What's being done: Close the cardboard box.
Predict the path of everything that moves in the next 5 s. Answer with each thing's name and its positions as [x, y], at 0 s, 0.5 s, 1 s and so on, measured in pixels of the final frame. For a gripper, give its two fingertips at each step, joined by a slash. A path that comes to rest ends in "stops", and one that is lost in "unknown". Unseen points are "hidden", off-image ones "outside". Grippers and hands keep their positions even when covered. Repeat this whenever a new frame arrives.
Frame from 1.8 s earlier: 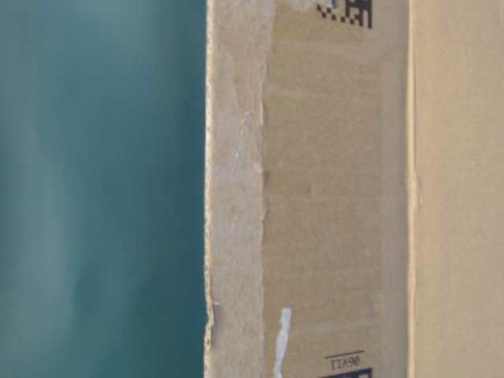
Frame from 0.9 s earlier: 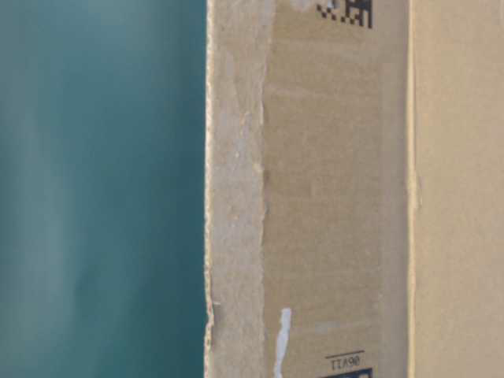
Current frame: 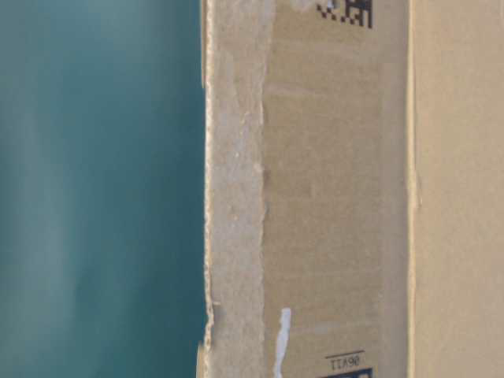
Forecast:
cardboard box: [378, 189] [378, 189] [378, 189] [378, 189] [378, 189] [378, 189] [378, 189] [378, 189] [378, 189] [381, 189] [393, 189]
left gripper: outside outside outside [288, 219]/[291, 222] [296, 171]/[301, 174] [309, 158]/[315, 161] [309, 158]/[315, 161] [309, 158]/[315, 161] [309, 158]/[315, 161] [308, 157]/[315, 160] [298, 156]/[306, 160]
right gripper: outside outside outside [311, 110]/[317, 106] [311, 110]/[317, 106] [287, 103]/[293, 99] outside outside outside [261, 11]/[272, 9] [349, 53]/[361, 48]

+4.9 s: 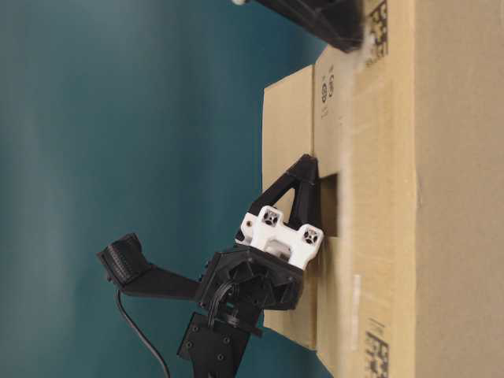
cardboard box: [394, 189] [389, 189] [387, 189] [387, 189] [384, 189] [379, 189] [391, 189] [407, 189] [411, 189] stops
left gripper: [307, 156]/[315, 160] [260, 157]/[269, 161] [245, 180]/[249, 184] [238, 204]/[238, 209] [233, 208]/[234, 213] [220, 213]/[221, 218] [260, 236]/[262, 241] [312, 262]/[317, 268] [325, 270]/[331, 276] [323, 291]/[333, 297] [323, 325]/[336, 330]
right gripper: [349, 52]/[361, 46] [351, 60]/[364, 53] [351, 61]/[365, 54] [351, 62]/[364, 54] [351, 62]/[364, 54] [348, 64]/[361, 57] [344, 67]/[358, 60] [336, 74]/[349, 66] [331, 77]/[344, 70] stops

